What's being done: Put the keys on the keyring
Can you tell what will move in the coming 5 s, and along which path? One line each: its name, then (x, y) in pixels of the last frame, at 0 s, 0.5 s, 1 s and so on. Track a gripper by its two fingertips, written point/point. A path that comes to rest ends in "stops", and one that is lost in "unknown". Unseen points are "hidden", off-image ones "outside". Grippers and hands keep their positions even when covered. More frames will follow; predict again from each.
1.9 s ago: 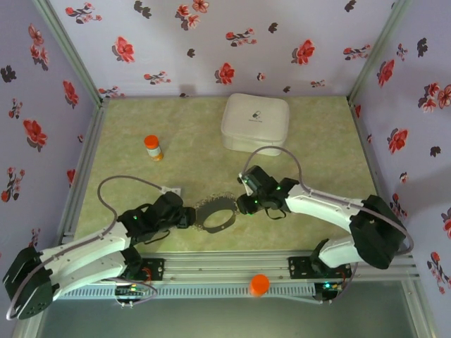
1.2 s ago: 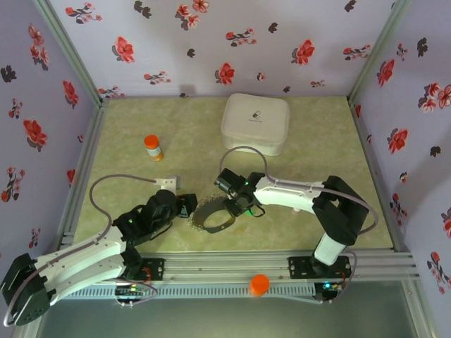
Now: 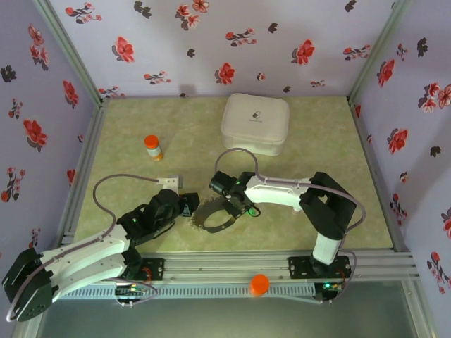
metal keyring plate with small rings: (214, 214) (214, 214) (214, 211) (225, 206) (230, 212) (230, 216) (226, 220) (226, 219) (227, 218) (225, 215) (221, 213)
key with green tag: (250, 211) (250, 211) (241, 210) hidden hidden hidden hidden hidden hidden hidden hidden
robot's left gripper: (188, 194)/(197, 194) (188, 194)/(197, 194) (190, 187)/(202, 189) (188, 169)/(203, 179) (205, 180)/(211, 188) (219, 193)/(221, 199) (222, 198)/(223, 204) (223, 203)/(223, 203) stops
robot's right gripper: (238, 209)/(241, 207) (238, 209)/(240, 208) (236, 200)/(236, 200) (233, 189)/(233, 188) (229, 193)/(230, 192) (228, 197)/(228, 197) (225, 202)/(226, 201) (225, 203)/(225, 203) (233, 207)/(235, 195) (238, 213)/(239, 206) (228, 217)/(228, 208)

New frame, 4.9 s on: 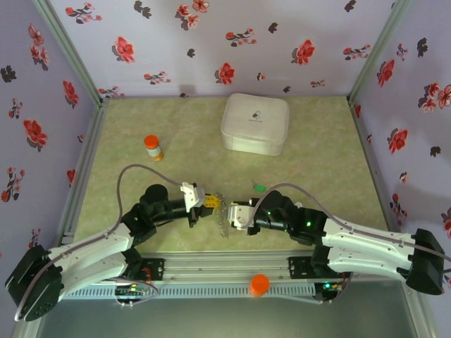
metal keyring plate with small rings: (221, 214) (220, 211) (222, 213) (221, 213) (223, 214) (224, 216) (225, 219) (227, 221) (226, 222) (225, 223) (231, 221)
robot's left gripper: (220, 202)/(220, 203) (220, 201)/(220, 202) (220, 201)/(220, 201) (220, 200)/(220, 201) (219, 197)/(221, 202) (209, 186)/(214, 196) (221, 197)/(223, 204) (226, 205)/(226, 212) (227, 207)/(227, 211) stops
robot's right gripper: (229, 215)/(230, 208) (224, 216)/(225, 208) (224, 217)/(225, 208) (223, 211)/(224, 204) (224, 206)/(224, 206) (233, 198)/(233, 198) (232, 206)/(233, 205) (231, 207)/(231, 207) (228, 208)/(228, 208) (227, 210)/(227, 207) (230, 207)/(230, 202)

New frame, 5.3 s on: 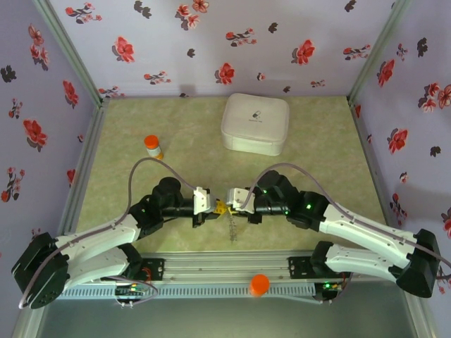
metal keyring plate with small rings: (232, 221) (227, 224) (224, 214) (220, 203) (213, 198) (213, 200) (217, 206) (219, 209) (218, 210) (224, 209) (228, 209)
robot's left gripper: (227, 209)/(227, 210) (227, 206)/(227, 210) (227, 208)/(227, 209) (215, 184)/(215, 184) (209, 181)/(210, 181) (214, 195)/(214, 195) (216, 202)/(216, 201) (215, 203)/(216, 202) (213, 204)/(218, 198) (193, 166)/(203, 171) (208, 183)/(212, 197)
robot's right gripper: (230, 208)/(230, 204) (230, 208)/(230, 208) (230, 210)/(230, 205) (231, 208)/(232, 202) (211, 204)/(213, 199) (215, 199)/(218, 193) (217, 207)/(220, 200) (218, 206)/(220, 201) (220, 204)/(220, 204) (225, 196)/(226, 195) (230, 203)/(230, 202)

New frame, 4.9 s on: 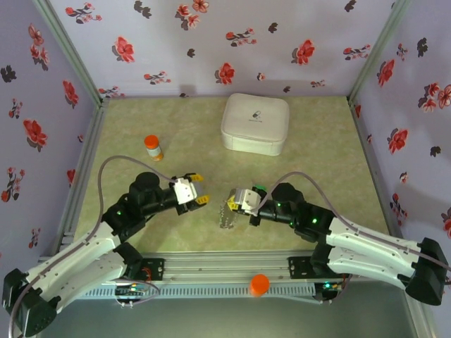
robot's left gripper: (204, 180)/(210, 195) (224, 197)/(224, 208) (225, 201)/(225, 208) (226, 205)/(226, 205) (225, 202)/(225, 202) stops
robot's right gripper: (230, 202)/(230, 201) (229, 204)/(229, 203) (228, 205)/(228, 205) (228, 207)/(229, 201) (256, 176)/(267, 169) (255, 181)/(266, 178) (254, 184)/(261, 184) stops

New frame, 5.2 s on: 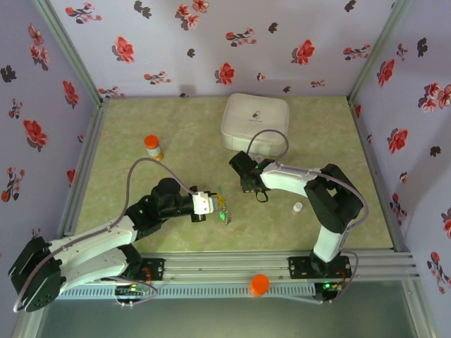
robot's right gripper: (254, 183)/(257, 183) (254, 184)/(256, 184) (254, 179)/(254, 178) (247, 185)/(247, 184) (237, 203)/(237, 202) (233, 203)/(233, 203) (231, 200)/(231, 200) (234, 198)/(234, 197) (233, 197)/(234, 196) (234, 202)/(239, 192) (235, 204)/(237, 194)

